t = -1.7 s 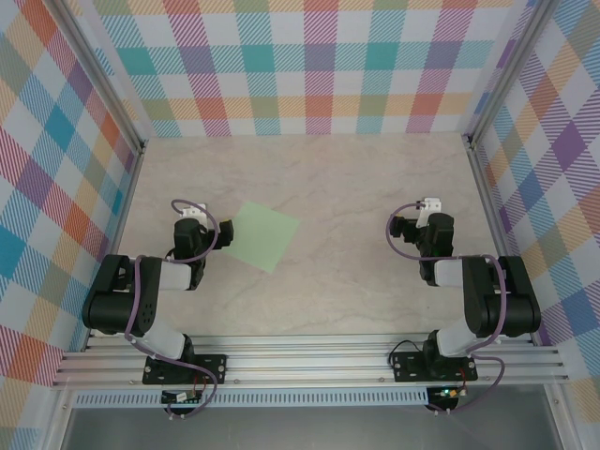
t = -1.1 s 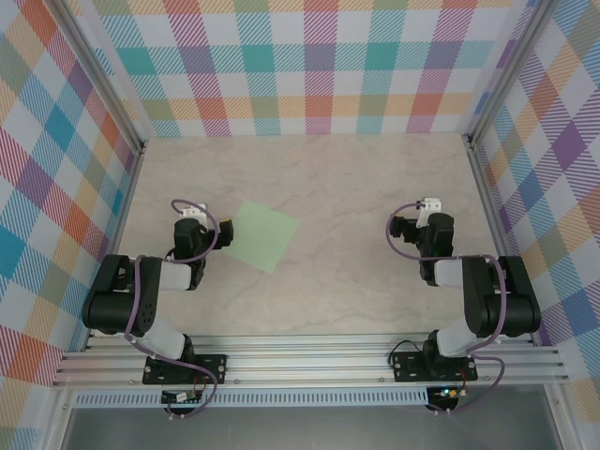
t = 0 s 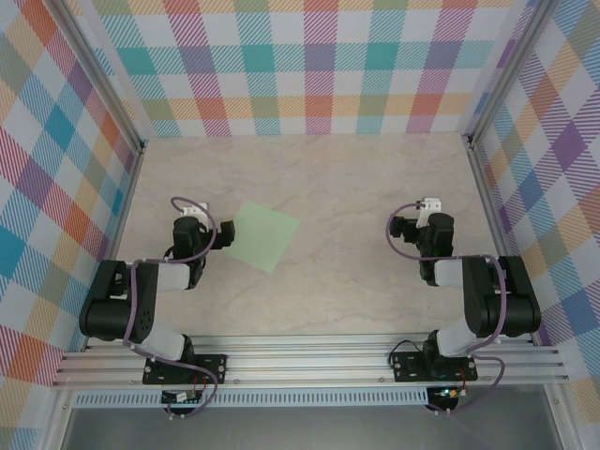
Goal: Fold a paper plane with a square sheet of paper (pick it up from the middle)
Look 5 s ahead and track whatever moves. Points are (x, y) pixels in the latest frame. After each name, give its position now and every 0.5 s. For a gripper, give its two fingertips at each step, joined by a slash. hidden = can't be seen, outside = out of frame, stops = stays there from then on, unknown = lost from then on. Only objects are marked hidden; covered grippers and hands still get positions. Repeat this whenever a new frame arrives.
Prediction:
light green paper sheet: (258, 235) (258, 235) (258, 235) (260, 236) (268, 238) (277, 240) (301, 252) (307, 257) stops
robot's left gripper: (196, 223)/(227, 222) (170, 208)/(206, 205) (171, 221)/(201, 206) (191, 234)/(217, 218) (191, 244)/(217, 227) (193, 246)/(218, 230) (206, 252)/(230, 237) (215, 256)/(238, 240) (221, 252)/(242, 237) (228, 254)/(249, 240) (228, 256)/(250, 242)
robot's right gripper: (397, 215)/(428, 215) (396, 205)/(427, 206) (363, 207)/(386, 220) (293, 233)/(319, 238) (253, 214)/(275, 216) (264, 224)/(287, 225) (305, 251)/(328, 254) (298, 247)/(330, 242) (292, 254)/(323, 247) (290, 260)/(320, 252) (290, 260)/(320, 252)

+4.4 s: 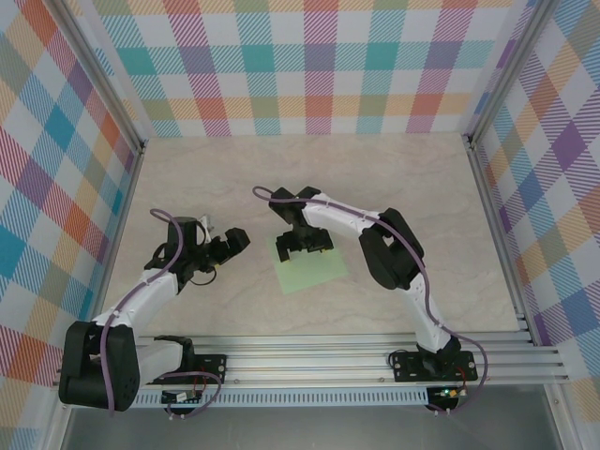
robot's left gripper: (227, 254)/(248, 240) (229, 256)/(250, 242) (229, 258)/(251, 244) (229, 258)/(251, 244) (229, 257)/(251, 244) (229, 259)/(252, 245) (229, 261)/(251, 247) (228, 260)/(251, 246) (228, 260)/(251, 246) (242, 258)/(266, 246) (262, 256)/(288, 248)
robot's right gripper: (290, 259)/(320, 250) (290, 260)/(320, 252) (291, 260)/(319, 252) (295, 258)/(315, 253) (290, 256)/(320, 247) (288, 258)/(318, 249) (291, 257)/(318, 250) (298, 256)/(312, 252) (297, 248)/(308, 246) (313, 253)/(324, 257) (324, 251)/(344, 255)

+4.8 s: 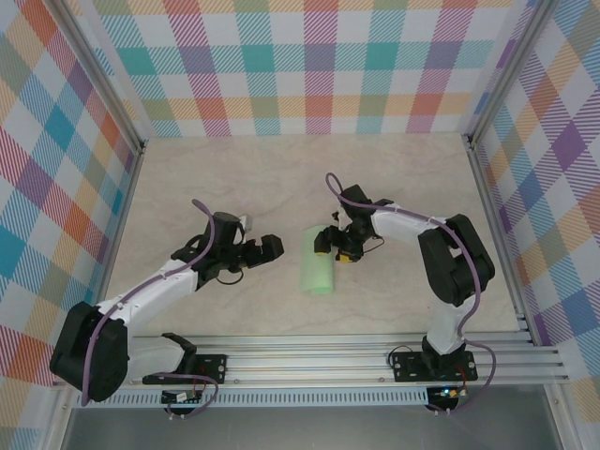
robot's left gripper: (256, 258)/(281, 249) (268, 254)/(293, 247) stops
robot's right gripper: (318, 253)/(336, 258) (330, 253)/(351, 257) stops

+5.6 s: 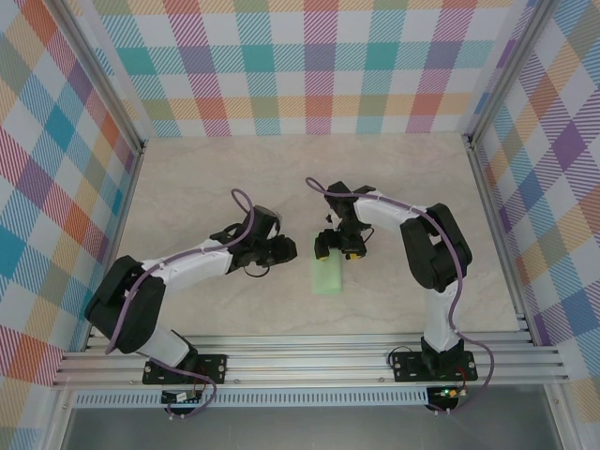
robot's left gripper: (289, 254)/(295, 253) (307, 258)/(307, 258) (314, 259)/(314, 259) (314, 261)/(314, 261) (315, 260)/(315, 260) stops
robot's right gripper: (324, 259)/(348, 258) (324, 259)/(348, 258) (324, 259)/(349, 258) (323, 259)/(348, 259) (330, 255)/(355, 257) (330, 250)/(337, 252) (336, 257)/(343, 259) (337, 258)/(344, 261) (335, 265)/(342, 269) (336, 267)/(342, 270) (338, 278)/(345, 282)

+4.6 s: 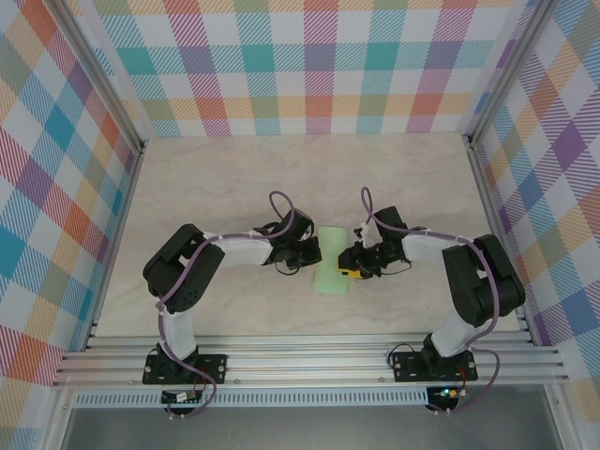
robot's right gripper: (336, 269)/(342, 272) (337, 279)/(344, 282) (338, 286)/(345, 289) (338, 285)/(345, 288) (341, 288)/(348, 290) (339, 253)/(346, 257) (338, 251)/(345, 254) (339, 246)/(346, 249) (338, 234)/(345, 238) (339, 237)/(346, 241) (339, 230)/(346, 234)

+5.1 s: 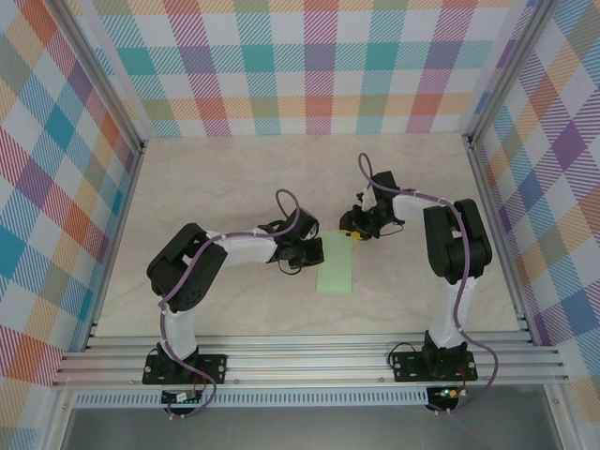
robot's right gripper: (339, 231)/(346, 235) (340, 222)/(347, 226) (340, 225)/(347, 230) (339, 229)/(346, 233) (341, 229)/(348, 234) (340, 247)/(348, 252) (339, 259)/(348, 264) (338, 265)/(347, 270) (338, 278)/(347, 282) (337, 286)/(347, 290) (340, 289)/(350, 293)

